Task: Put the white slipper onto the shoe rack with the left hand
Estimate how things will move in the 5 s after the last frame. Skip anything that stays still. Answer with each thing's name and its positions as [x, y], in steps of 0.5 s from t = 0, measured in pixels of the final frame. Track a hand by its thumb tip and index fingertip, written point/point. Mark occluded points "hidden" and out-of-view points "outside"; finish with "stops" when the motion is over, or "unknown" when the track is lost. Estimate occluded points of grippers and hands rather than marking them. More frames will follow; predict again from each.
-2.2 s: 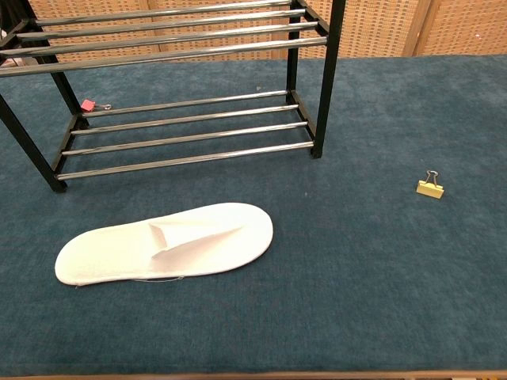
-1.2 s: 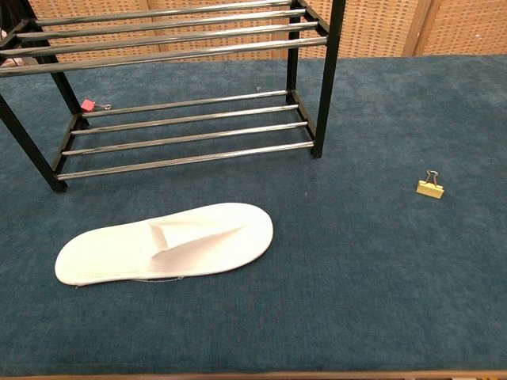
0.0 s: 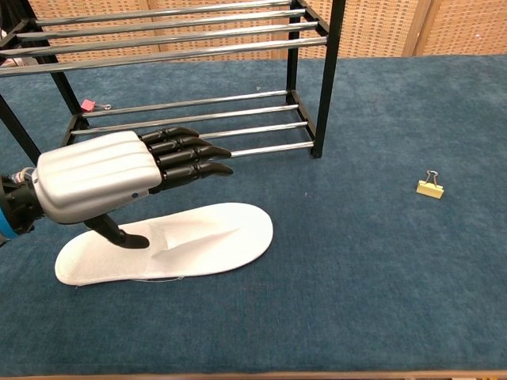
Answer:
white slipper: [166, 245] [166, 245] [167, 246] [172, 243] [173, 213] [160, 197] [145, 188] [134, 184] [127, 178] [129, 171] [136, 161]
five-fingered robot hand: [148, 243]/[232, 172] [172, 243]/[239, 201] [174, 247]/[211, 230] [176, 236]/[198, 226] [170, 194]/[193, 181] [159, 172]/[179, 160] [151, 162]/[168, 150] [139, 154]/[154, 141] [132, 146]/[145, 133] [140, 141]/[151, 129] [145, 134]/[155, 122]

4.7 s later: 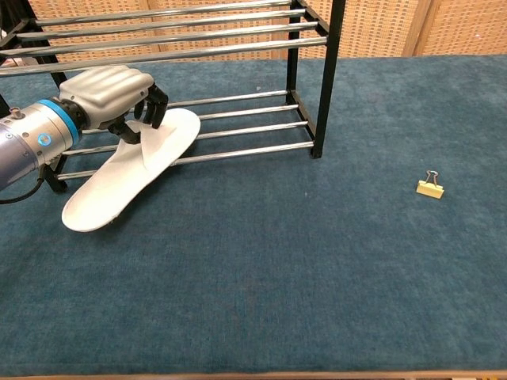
white slipper: [132, 168] [139, 156] [142, 147] [137, 141] [131, 140] [129, 141] stops
five-fingered robot hand: [145, 139]/[155, 127] [146, 130]/[154, 118] [142, 123]/[149, 110] [135, 117]/[140, 105] [130, 116]/[133, 103] [132, 121]/[135, 103] [131, 123]/[138, 98] [130, 128]/[146, 93] [127, 131]/[147, 87] [123, 135]/[144, 89] [120, 139]/[144, 91]

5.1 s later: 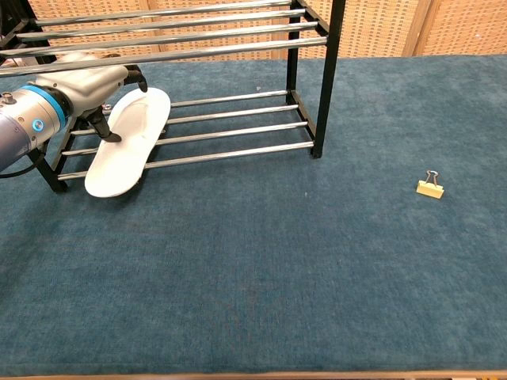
five-fingered robot hand: [120, 139]/[145, 92] [117, 144]/[144, 96] [124, 148]/[154, 97] [131, 150]/[163, 100] [134, 152]/[167, 104] [141, 155]/[177, 108] [149, 162]/[187, 110] [160, 169]/[200, 116] [179, 177]/[220, 127] [201, 196]/[245, 154] [147, 215]/[200, 171]

